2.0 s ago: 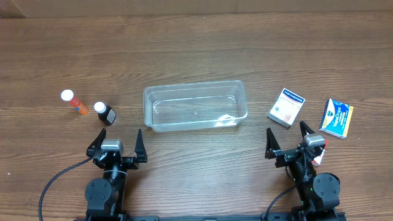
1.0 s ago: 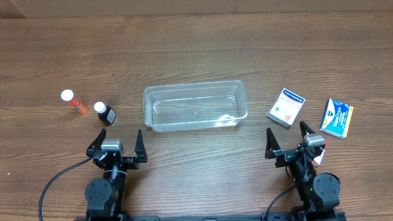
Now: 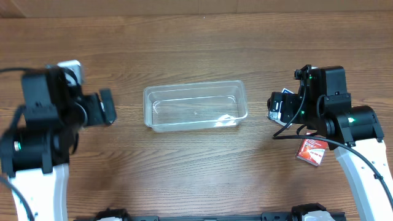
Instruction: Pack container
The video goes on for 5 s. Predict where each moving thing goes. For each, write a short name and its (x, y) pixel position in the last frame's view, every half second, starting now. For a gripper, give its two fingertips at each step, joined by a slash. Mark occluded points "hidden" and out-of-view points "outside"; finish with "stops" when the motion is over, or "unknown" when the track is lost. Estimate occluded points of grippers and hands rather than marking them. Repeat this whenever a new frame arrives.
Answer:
dark bottle with white cap: (105, 114) (105, 114) (105, 114) (107, 110) (152, 98) (155, 101) stops
robot's left gripper: (65, 105)/(109, 98) (82, 105)/(115, 102) (97, 111)/(112, 110) (101, 109)/(109, 108) (149, 96)/(156, 95) (153, 98)/(160, 97) (149, 102)/(166, 99) (74, 76)/(111, 59) (49, 111)/(80, 92) (66, 106)/(78, 99) (77, 95)/(83, 92)

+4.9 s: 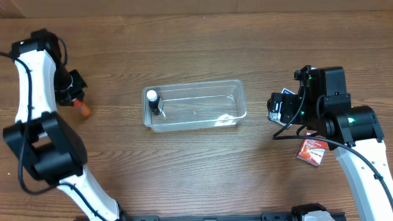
orange tube with white cap: (76, 103) hidden (152, 114) stops
white Hansaplast box: (286, 107) (286, 107) (286, 107) (286, 107) (286, 107) (286, 107) (286, 107) (286, 107) (286, 109) (286, 110) (274, 109)
robot's left gripper: (73, 104)/(78, 101) (136, 102)/(143, 101) (148, 115)/(154, 114) (148, 119)/(162, 117) (143, 99)/(161, 96) (76, 79)/(114, 65) (61, 77)/(100, 63) stops
robot's right gripper: (268, 108)/(303, 108) (268, 109)/(303, 109) (268, 109)/(303, 109) (268, 109)/(303, 109) (268, 109)/(303, 109) (289, 79)/(327, 87) (282, 98)/(312, 108) (276, 103)/(304, 112) (278, 104)/(307, 112) (274, 106)/(303, 114) (277, 112)/(299, 118)

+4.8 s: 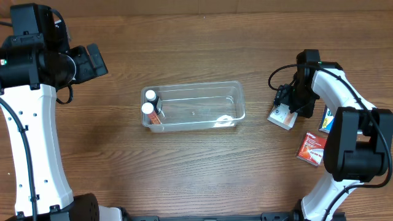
white Hansaplast box: (286, 110) (251, 106) (225, 103) (222, 106) stops
blue VapoDrops box: (336, 118) (336, 118) (336, 118) (336, 118) (336, 118) (336, 118) (334, 119) (329, 114) (245, 86) (198, 101) (193, 109)
robot's right gripper: (277, 108)/(298, 114) (268, 83)/(295, 84) (214, 103)/(237, 96) (239, 79)/(269, 75) (343, 95)/(380, 110) (326, 113)/(359, 123) (323, 118)/(350, 126) (323, 112)/(345, 118) (229, 86)/(252, 82) (185, 111)/(205, 108) (191, 117)/(219, 112)

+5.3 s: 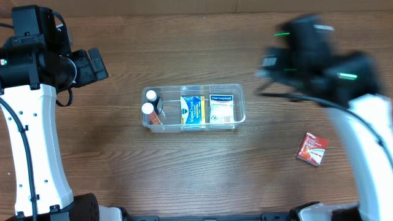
red medicine box: (313, 149) (313, 149) (307, 139) (291, 110) (276, 82) (236, 101) (225, 108) stops
robot's left gripper: (62, 82)/(102, 69) (62, 81)/(101, 68) (62, 80)/(101, 67) (62, 80)/(101, 68) (62, 80)/(102, 68) (62, 81)/(102, 69) (62, 82)/(102, 70) (68, 77)/(106, 66) (79, 77)/(117, 71) (95, 133)/(135, 135) (95, 145)/(135, 147)
robot's right gripper: (273, 68)/(315, 77) (311, 121)/(345, 139) (297, 141)/(327, 153) (301, 144)/(322, 152) (281, 80)/(302, 81) (216, 102)/(233, 100) (211, 110)/(239, 105) (260, 33)/(298, 38) (285, 41)/(323, 49) (288, 112)/(324, 121) (284, 135)/(319, 145)

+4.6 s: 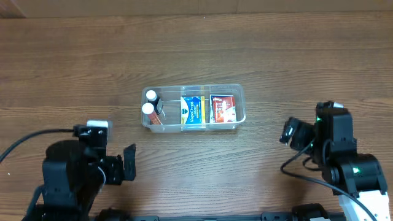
robot's left gripper: (94, 144)/(134, 146) (95, 145)/(135, 147) (95, 145)/(135, 147) (95, 145)/(135, 147) (95, 145)/(135, 147) (95, 145)/(135, 147) (95, 145)/(135, 147) (88, 137)/(129, 138) (103, 128)/(139, 130) (106, 129)/(141, 132) (106, 129)/(141, 132)
robot's right gripper: (286, 129)/(322, 139) (282, 136)/(318, 145) (279, 123)/(316, 125) (264, 137)/(298, 123) (259, 136)/(291, 123) (268, 131)/(302, 123) stops

